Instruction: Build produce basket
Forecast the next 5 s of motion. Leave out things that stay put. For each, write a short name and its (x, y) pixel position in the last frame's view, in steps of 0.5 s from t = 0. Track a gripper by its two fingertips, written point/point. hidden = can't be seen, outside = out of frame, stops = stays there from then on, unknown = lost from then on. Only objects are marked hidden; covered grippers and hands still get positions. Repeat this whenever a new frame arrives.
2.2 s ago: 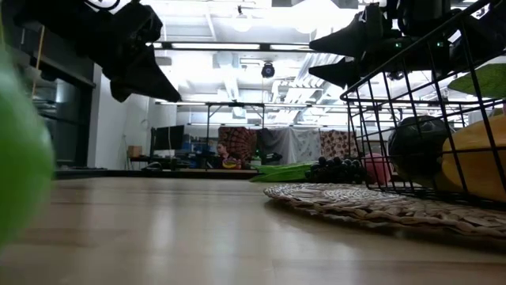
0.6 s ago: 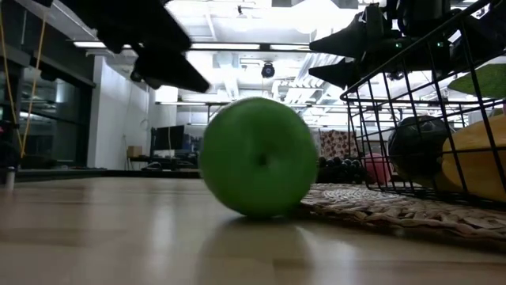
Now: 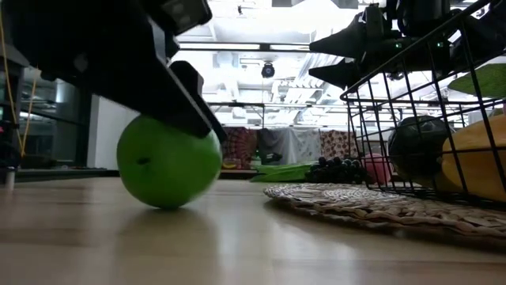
green apple: (169, 160) (142, 159) (149, 161) (139, 162) (131, 162) (126, 162) (140, 147) (180, 100) (227, 40) (223, 42) (222, 42)
robot's left gripper: (227, 122)/(207, 118) (202, 120)/(169, 125) (177, 104)/(151, 110) (178, 134)/(163, 139) (167, 138)/(151, 144) (157, 140)/(144, 146) (158, 139)/(147, 145) (222, 54)/(220, 47) (231, 14)/outside (224, 19)/(226, 1) (225, 16)/outside
robot's right gripper: (309, 48)/(309, 71) (309, 48)/(309, 71) (309, 50)/(309, 73) (309, 52)/(309, 75) (309, 53)/(309, 75) (309, 53)/(309, 75) (309, 53)/(309, 75) (309, 53)/(309, 76) (310, 53)/(309, 75) (301, 37)/(297, 62) (247, 44)/(249, 65)

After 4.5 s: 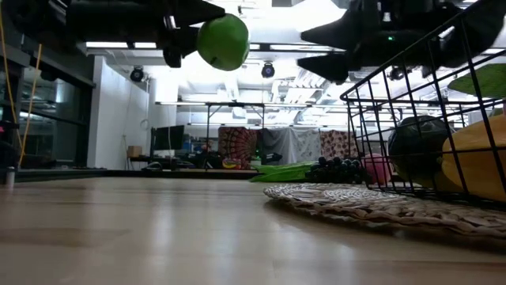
green apple: (223, 42) (222, 42) (222, 41) (223, 37) (223, 35) (231, 41) (254, 50) (283, 40) (308, 18) (410, 20) (504, 38)
robot's left gripper: (224, 19)/(226, 1) (225, 16)/outside (225, 17)/outside (225, 12)/outside (225, 13)/outside (225, 15)/outside (206, 24)/(203, 2) (181, 20)/outside stops
robot's right gripper: (301, 37)/(297, 62) (247, 44)/(249, 65) (241, 20)/(240, 47) (235, 23)/(237, 50) (236, 20)/(236, 46) (237, 30)/(237, 48) (272, 45)/(271, 56) (313, 26)/(311, 41) outside/(313, 16) outside/(427, 13) outside

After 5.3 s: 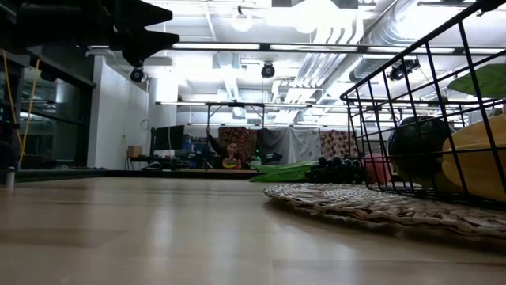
robot's right gripper: outside outside outside/(466, 52) (357, 1)/(338, 40) (312, 42)/(307, 63) (304, 48)/(301, 69) (303, 49)/(301, 70) (300, 54)/(303, 73) (336, 115)/(364, 121) (357, 140)/(388, 145) (361, 160)/(393, 161)

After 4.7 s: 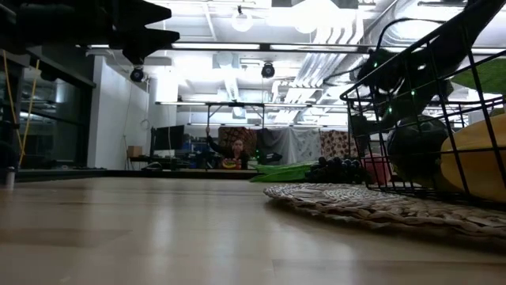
red peach: (376, 169) (376, 169) (378, 168) (359, 138) (312, 53) (316, 36) (316, 35) (328, 15) (375, 9) (451, 13) (480, 11)
robot's right gripper: (359, 149)/(391, 152) (362, 165)/(394, 165) (363, 166)/(391, 166) (357, 143)/(379, 144) (310, 41)/(308, 59) (317, 22)/(308, 42) (317, 22)/(308, 42) (317, 22)/(308, 42) outside/(341, 24) outside/(448, 40) outside/(487, 37)

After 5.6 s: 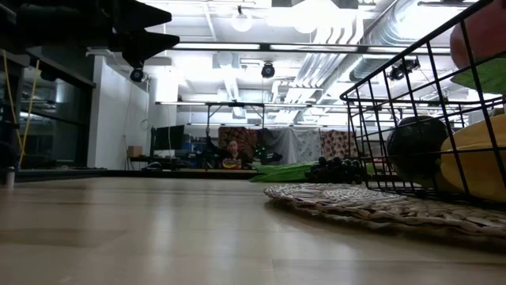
red peach: (490, 38) (485, 112) stops
robot's left gripper: (181, 26)/(173, 5) (181, 26)/(173, 6) (181, 24)/(173, 2) (181, 22)/(172, 1) (181, 23)/(172, 0) (181, 23)/(172, 1) (181, 25)/(174, 2) (148, 84)/(152, 63) outside outside outside
robot's right gripper: outside/(479, 67) (462, 38)/(447, 80) (362, 24)/(362, 51) (318, 40)/(314, 61) (314, 47)/(312, 69) (313, 49)/(313, 69) (313, 47)/(312, 68) (313, 48)/(312, 68) (313, 50)/(313, 70) (312, 56)/(314, 74) (312, 57)/(314, 75)

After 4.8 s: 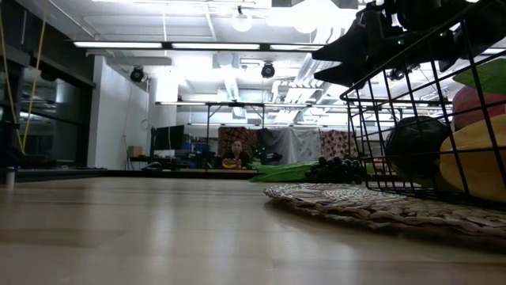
brownish green kiwi: hidden hidden hidden hidden hidden hidden hidden hidden (136, 44) (192, 39) (189, 46)
robot's left gripper: outside outside outside outside outside outside outside outside (188, 38)/(174, 26) (204, 47)/(200, 32) (203, 50)/(200, 34)

